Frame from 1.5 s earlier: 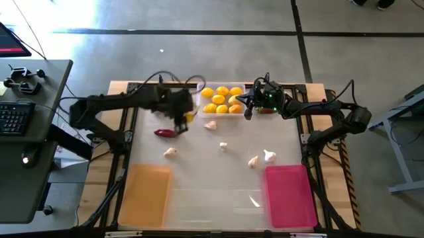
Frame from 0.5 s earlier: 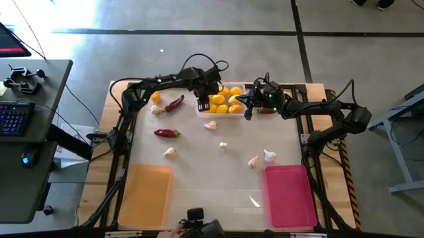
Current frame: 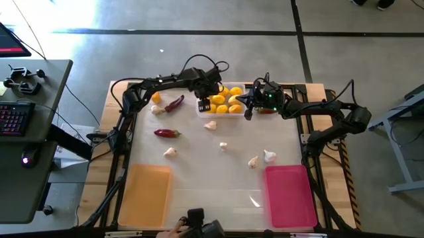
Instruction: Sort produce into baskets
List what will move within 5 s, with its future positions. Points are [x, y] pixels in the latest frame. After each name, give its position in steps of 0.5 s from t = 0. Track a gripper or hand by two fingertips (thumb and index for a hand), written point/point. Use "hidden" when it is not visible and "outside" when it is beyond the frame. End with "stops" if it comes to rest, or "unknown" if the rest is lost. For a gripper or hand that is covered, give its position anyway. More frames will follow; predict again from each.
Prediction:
yellow lemon: hidden hidden hidden hidden hidden [284, 98] [284, 98] [283, 99] [282, 100] [260, 87] [234, 94]
robot's left gripper: [204, 94]/[205, 103] [213, 92]/[214, 98] [218, 96]/[218, 99] [203, 114]/[203, 117] [200, 119]/[200, 121] stops
robot's right gripper: [236, 98]/[236, 98] [239, 98]/[239, 98] [260, 98]/[260, 98] [278, 100]/[280, 99] [278, 98]/[287, 96] [278, 92]/[287, 89] [279, 98]/[288, 94] [280, 100]/[287, 97] [279, 103]/[284, 100] [260, 93]/[265, 89] [228, 99]/[233, 96]

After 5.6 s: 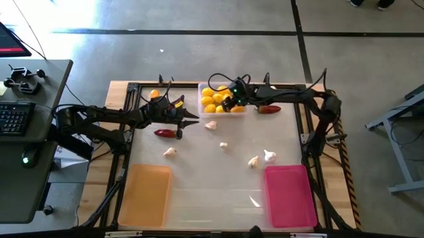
robot's left gripper: [199, 118]/[199, 121] [199, 118]/[199, 121] [199, 116]/[199, 119] [196, 114]/[196, 115] [170, 98]/[171, 99] [155, 93]/[162, 95] [151, 97]/[159, 99] [151, 96]/[159, 98] [152, 93]/[159, 96] [152, 90]/[160, 91] [150, 89]/[158, 91]
robot's right gripper: [226, 101]/[233, 97] [227, 98]/[230, 96] [227, 99]/[227, 99] [235, 96]/[235, 96] [238, 93]/[238, 93] [238, 94]/[238, 94] [239, 96]/[239, 96] stops

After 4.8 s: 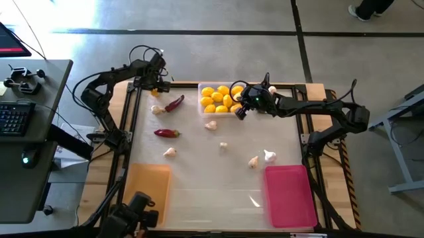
orange-yellow lemon: [155, 92] [154, 92] [153, 92] [150, 93] [149, 94] [149, 94] [151, 94] [152, 94] [152, 93] [162, 93] [179, 92]
hand on the left: [143, 231]/[137, 225] [141, 232]/[135, 226] [140, 233]/[134, 226] [137, 234]/[132, 228] [135, 235]/[131, 230] outside outside outside outside outside outside
robot's left gripper: [151, 90]/[159, 92] [150, 89]/[158, 91] [151, 87]/[159, 91] [150, 90]/[157, 94] [150, 89]/[154, 92] [152, 89]/[156, 92] [147, 93]/[155, 97] [148, 93]/[156, 98] [149, 94]/[153, 97] [151, 92]/[155, 96] [164, 91]/[168, 95]

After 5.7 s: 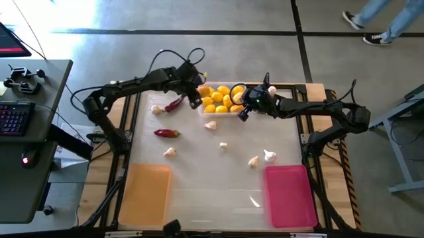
orange-yellow lemon: [203, 91] hidden hidden hidden hidden hidden hidden hidden [216, 93] stops
robot's left gripper: [196, 91]/[199, 96] [209, 96]/[211, 101] [210, 98]/[213, 104] [212, 97]/[215, 104] [219, 97]/[220, 98] [223, 96]/[223, 96] [234, 101]/[234, 101] [221, 109]/[221, 109] [208, 112]/[208, 113] stops

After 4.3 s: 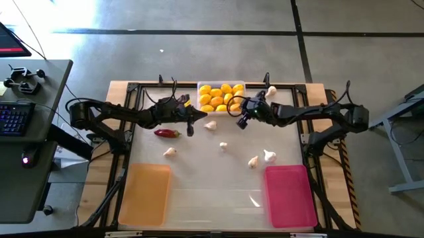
white garlic bulb: [272, 91] [272, 91] [272, 91] hidden hidden [270, 93] [270, 93] [271, 93] [278, 98] [285, 102] [285, 107]
robot's left gripper: [208, 114]/[208, 114] [206, 111]/[207, 112] [203, 115]/[203, 115] [202, 127]/[202, 127] stops
robot's right gripper: [239, 107]/[239, 107] [240, 106]/[240, 106] [242, 105]/[242, 105] [260, 98]/[260, 98] [268, 92]/[276, 91] [267, 90]/[276, 87] [267, 92]/[276, 89] [268, 88]/[277, 86] [268, 86]/[277, 84] [269, 91]/[278, 89] [277, 99]/[285, 94]

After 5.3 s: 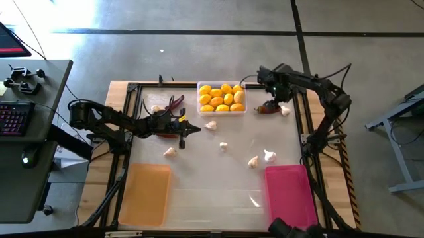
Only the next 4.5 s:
white garlic bulb: [285, 110] [283, 111] [284, 110] hidden hidden [285, 101] stops
robot's right gripper: [279, 109]/[287, 103] [281, 117]/[289, 112] [286, 115]/[291, 111] [286, 115]/[289, 113] [278, 107]/[281, 106] [283, 104]/[291, 99] [280, 100]/[289, 97] [281, 103]/[289, 98] [285, 106]/[289, 98] [281, 105]/[284, 97]

